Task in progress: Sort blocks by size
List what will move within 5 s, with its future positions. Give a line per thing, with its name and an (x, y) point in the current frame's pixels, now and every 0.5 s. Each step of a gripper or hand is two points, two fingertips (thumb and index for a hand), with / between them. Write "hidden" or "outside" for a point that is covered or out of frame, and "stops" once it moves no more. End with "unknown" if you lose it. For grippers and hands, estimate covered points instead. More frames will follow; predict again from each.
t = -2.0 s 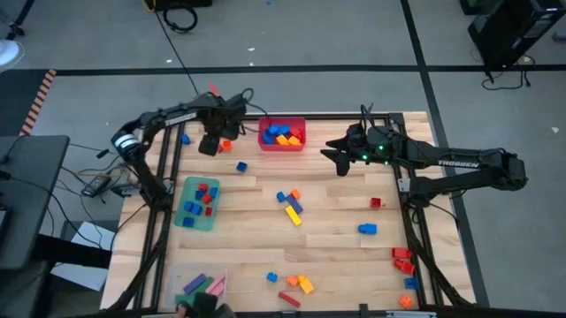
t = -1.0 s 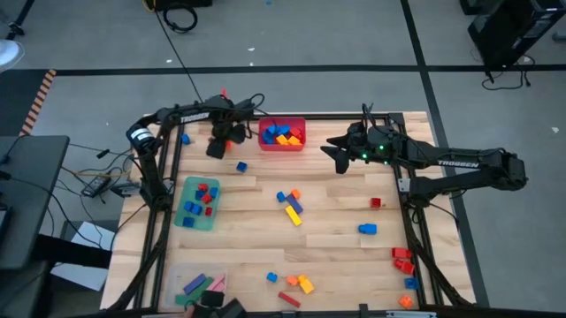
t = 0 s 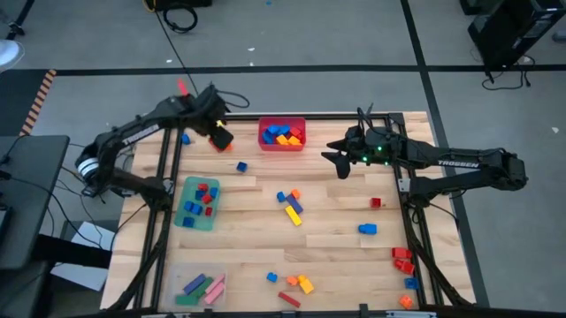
small blue cube: (241, 166) (241, 166) (241, 166) (241, 166) (241, 166) hidden hidden hidden hidden (201, 193) (201, 193)
robot's left gripper: (215, 130)/(222, 135) (246, 146)/(253, 150) (258, 142)/(267, 148) (238, 145)/(249, 153) (236, 160)/(248, 165) (239, 165)/(250, 170) (240, 164)/(246, 167) (229, 159)/(236, 161) (198, 188)/(206, 188) (193, 188)/(210, 191) (208, 161)/(222, 171)
robot's right gripper: (321, 154)/(326, 145) (321, 154)/(326, 145) (321, 154)/(326, 145) (321, 150)/(327, 143) (321, 150)/(327, 143) (321, 150)/(327, 143) (321, 150)/(327, 143) (321, 151)/(326, 144) (320, 157)/(324, 150) (320, 159)/(323, 152) (315, 163)/(318, 154)

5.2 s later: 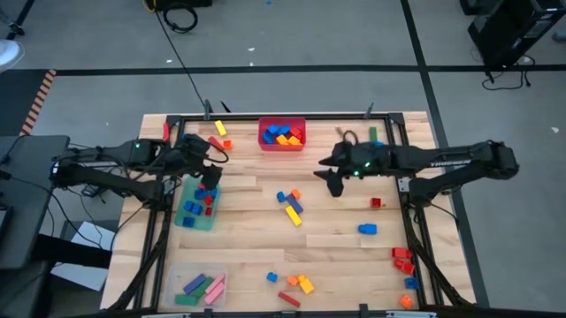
long yellow block: (293, 215) (293, 215) hidden hidden hidden (244, 223) (226, 235) (210, 275) (211, 275) (203, 278) (196, 280)
robot's right gripper: (314, 173)/(318, 163) (313, 194)/(321, 185) (294, 218)/(303, 210) (292, 228)/(302, 222) (295, 226)/(300, 222) (255, 231)/(257, 225) (231, 244)/(232, 236) (214, 280)/(215, 272) (217, 282)/(217, 275) (217, 281)/(217, 274) (249, 261)/(250, 260)

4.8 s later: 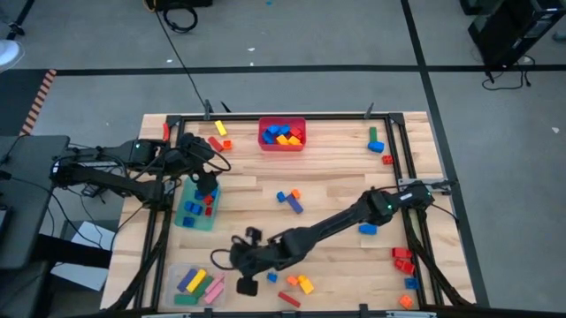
yellow studded brick: (305, 284) (305, 284) hidden hidden hidden hidden hidden (291, 123) (292, 125) stops
robot's left gripper: (213, 154)/(222, 172) (213, 154)/(222, 172) (213, 154)/(222, 172) (216, 153)/(225, 171) (217, 153)/(226, 171) (226, 148)/(235, 166) (228, 147)/(238, 164) (225, 142)/(237, 159) (223, 137)/(235, 153) stops
robot's right gripper: (232, 265)/(232, 264) (267, 271)/(269, 267) (301, 286)/(309, 276) (301, 299)/(313, 285) (307, 288)/(312, 281) (306, 220)/(312, 214) (280, 159)/(285, 153) (289, 131)/(293, 127) (292, 133)/(299, 125) (296, 129)/(297, 127) (319, 156)/(319, 156)

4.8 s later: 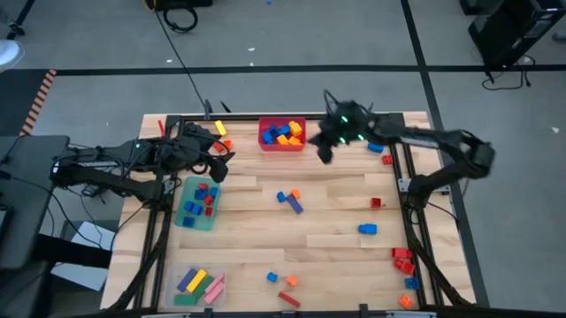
robot's left gripper: (223, 137)/(235, 153) (224, 138)/(237, 154) (235, 142)/(247, 159) (238, 141)/(250, 158) (240, 139)/(253, 155) (243, 131)/(257, 146) (244, 130)/(258, 146) (245, 130)/(259, 145) (256, 143)/(271, 155) (262, 151)/(277, 148) (260, 148)/(273, 140)
robot's right gripper: (307, 141)/(307, 141) (332, 170)/(332, 170) (340, 178)/(340, 178) (348, 177)/(348, 177) stops

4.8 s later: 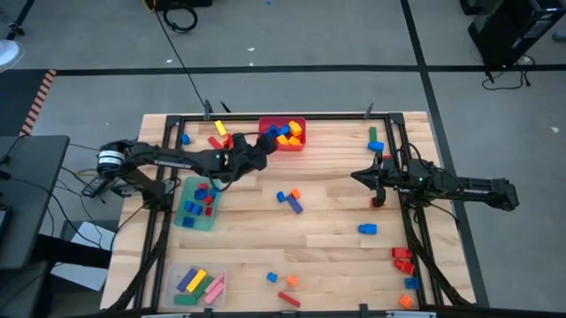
robot's left gripper: (259, 145)/(272, 137) (257, 152)/(267, 144) (245, 143)/(248, 140) (239, 136)/(239, 136) (237, 127)/(237, 126) (224, 138)/(224, 138) (185, 143)/(185, 143) (184, 140)/(184, 140) (186, 144)/(186, 144) (187, 136)/(187, 136) (183, 136)/(183, 136)

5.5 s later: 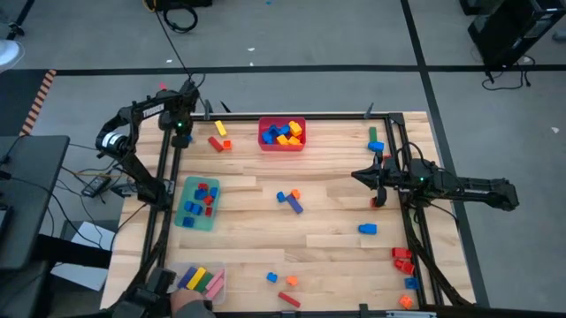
small blue cube: (187, 139) (199, 138) (218, 141) (226, 141) (226, 141) (226, 141) (227, 141) (230, 141) (233, 140) hidden hidden
long red block: (215, 144) (217, 144) (226, 142) (233, 140) (233, 140) (233, 140) (233, 140) (236, 139) (239, 139) (241, 138) (243, 137)
small orange cube: (227, 145) (228, 145) (233, 143) (240, 140) (240, 140) (240, 140) (240, 140) (243, 139) (246, 139) stops
human hand: (171, 304)/(175, 292) (181, 309)/(186, 299) (203, 314)/(210, 306) outside outside outside outside outside outside outside outside
robot's left gripper: (188, 136)/(188, 136) (199, 140)/(199, 140) (221, 142)/(221, 142) (230, 131)/(230, 130) (228, 138)/(228, 138) (229, 142)/(232, 137) (222, 140)/(228, 135) (223, 142)/(229, 137) (230, 144)/(234, 140) (232, 140)/(235, 137) (220, 152)/(224, 149)

